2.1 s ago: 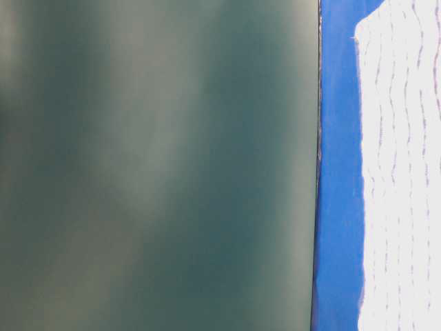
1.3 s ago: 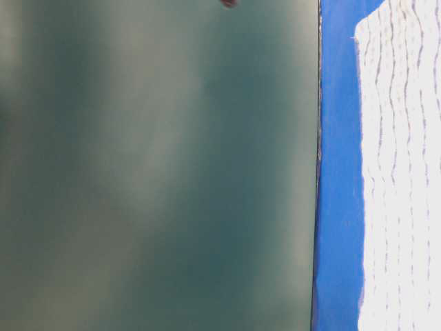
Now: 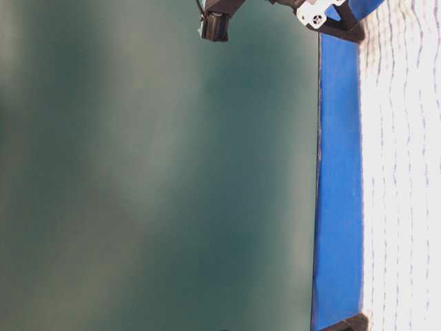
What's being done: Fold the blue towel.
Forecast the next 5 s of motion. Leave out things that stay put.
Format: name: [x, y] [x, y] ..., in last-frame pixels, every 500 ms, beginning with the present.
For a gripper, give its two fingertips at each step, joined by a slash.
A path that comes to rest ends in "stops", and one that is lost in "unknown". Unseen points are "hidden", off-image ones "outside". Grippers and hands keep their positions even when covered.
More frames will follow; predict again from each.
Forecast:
blue-striped white towel: [416, 165] [412, 165] [409, 165] [403, 165] [415, 165] [427, 165] stops
left gripper: [364, 317]/[367, 322] [347, 313]/[350, 319] [330, 310]/[332, 315] [335, 314]/[339, 319] outside outside outside outside outside outside outside
right gripper: [360, 41]/[363, 37] [342, 43]/[346, 39] [324, 45]/[328, 40] [320, 36]/[324, 32] [338, 6]/[342, 3] outside outside outside outside outside outside

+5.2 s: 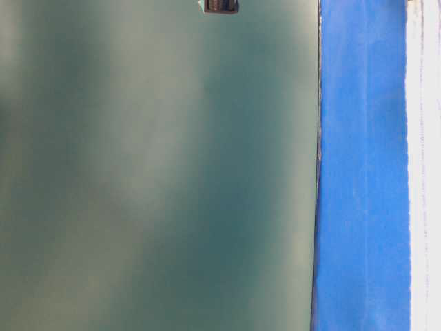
blue-striped white towel: [430, 165] [399, 168] [372, 171] [348, 176] [334, 148] [334, 55] [357, 81] [380, 107] [393, 128] [398, 142] [398, 142]
left gripper: outside outside outside [259, 314]/[265, 320] [262, 157]/[270, 164] [276, 0]/[286, 0] [343, 54]/[350, 58] [411, 108]/[414, 116] [415, 151]/[422, 159] [361, 195]/[374, 200] [237, 275]/[246, 280]
right gripper: outside [301, 10]/[306, 6] [280, 22]/[284, 18] [243, 42]/[247, 37] [223, 105]/[226, 101] [223, 91]/[226, 88] [240, 117]/[244, 114] [258, 143]/[261, 140] [250, 153]/[254, 149] [220, 140]/[225, 135] [168, 73]/[174, 67]

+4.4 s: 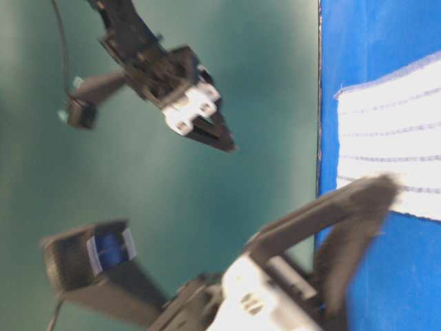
left gripper: [382, 181]/[396, 186] [259, 261]/[268, 266] [230, 272]/[237, 276] [258, 241]/[265, 245] [286, 210]/[292, 213] [311, 192]/[316, 196] [333, 183]/[338, 187] [336, 180]/[340, 184] [326, 180]/[329, 184] [324, 185]/[328, 189] [358, 200]/[363, 205]
right gripper: [229, 151]/[234, 147] [177, 84]/[183, 79] [188, 67]/[193, 61] [236, 79]/[242, 74] [285, 92]/[290, 88] [316, 98]/[320, 94] [336, 101]/[340, 96] [339, 103]/[343, 98] [331, 105]/[334, 101] [318, 106]/[322, 102] [336, 98]/[342, 92]

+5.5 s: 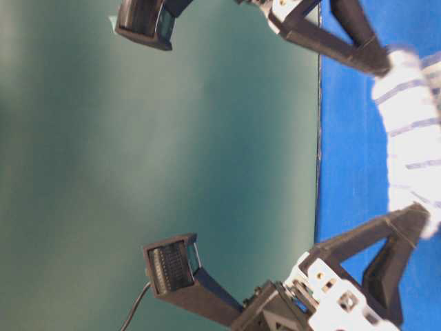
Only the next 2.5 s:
blue-striped white towel: [420, 139] [430, 135] [432, 137] stops
left gripper: [419, 207]/[426, 214] [437, 225]/[440, 232] [439, 223]/[440, 242] [380, 249]/[390, 278] [317, 279]/[336, 309] outside
right gripper: [382, 74]/[389, 67] [419, 53]/[426, 44] [432, 52]/[438, 42] [379, 49]/[389, 33] [320, 46]/[333, 22] outside

